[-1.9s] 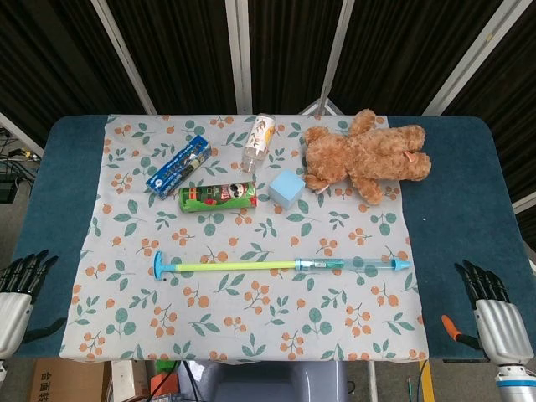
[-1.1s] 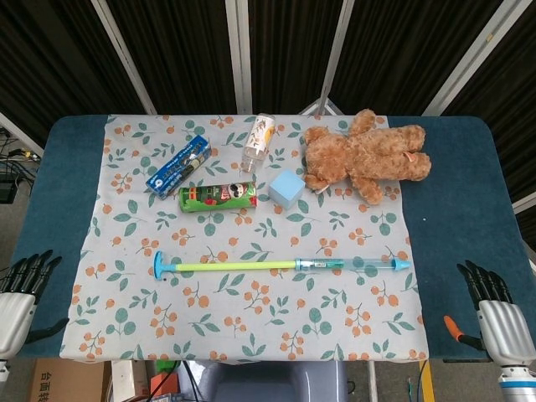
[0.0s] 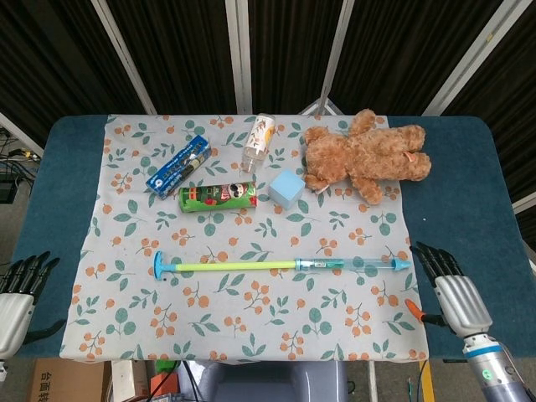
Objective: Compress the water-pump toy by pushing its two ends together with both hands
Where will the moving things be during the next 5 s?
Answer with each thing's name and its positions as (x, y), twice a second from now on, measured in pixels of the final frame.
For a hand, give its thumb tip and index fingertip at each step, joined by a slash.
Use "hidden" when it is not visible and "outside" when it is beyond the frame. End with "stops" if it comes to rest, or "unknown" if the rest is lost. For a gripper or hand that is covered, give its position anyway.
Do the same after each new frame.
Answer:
left hand: (65, 321)/(59, 259) (75, 307)/(72, 246) (126, 281)/(132, 249) (173, 278)/(178, 258) (178, 272)/(184, 254) (177, 274)/(183, 255) stops
right hand: (406, 301)/(410, 246) (383, 278)/(388, 227) (387, 278)/(394, 226) (388, 280)/(394, 228) (386, 280)/(392, 228) (386, 280)/(391, 229) (386, 280)/(391, 229) (385, 280)/(391, 229) (380, 283)/(383, 231) (374, 283)/(374, 234) (384, 277)/(384, 235)

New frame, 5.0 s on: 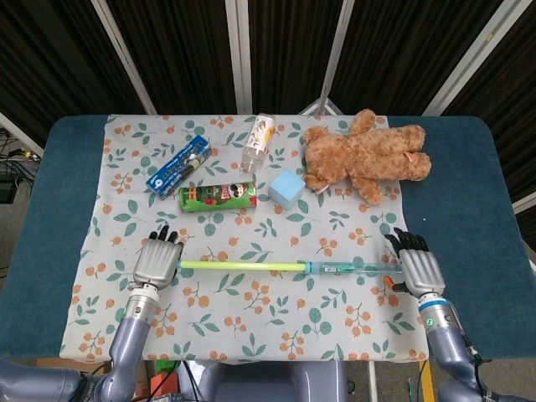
green and blue water-pump toy: (291, 267) (291, 267) (288, 266) (287, 266) (285, 267) (285, 266) (281, 266) (280, 266) (277, 269) (267, 272) (257, 271)
right hand: (384, 277)/(384, 235) (396, 281)/(396, 247) (401, 281)/(400, 255) (397, 281)/(395, 261) (394, 280)/(394, 264) (394, 279)/(395, 265) (389, 276)/(390, 262) (380, 276)/(381, 261) (368, 279)/(368, 265) (348, 286)/(348, 271) (332, 285)/(333, 271)

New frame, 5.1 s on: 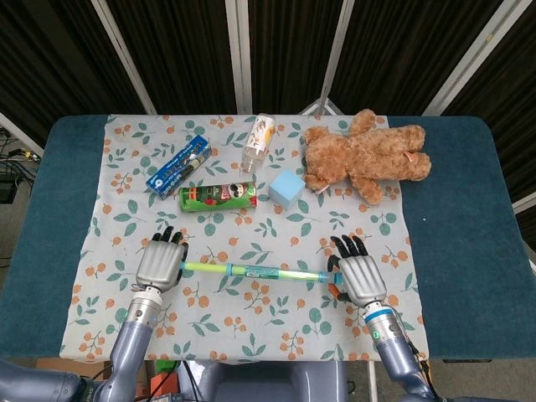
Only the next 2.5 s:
left hand: (181, 271)/(184, 259) (192, 276)/(195, 263) (199, 278)/(202, 265) (185, 281)/(193, 242) (136, 294)/(140, 237) (70, 322)/(64, 260)
right hand: (329, 285)/(330, 271) (323, 285)/(323, 271) (322, 286)/(322, 271) (340, 282)/(335, 244) (385, 291)/(385, 240) (440, 312)/(452, 260)

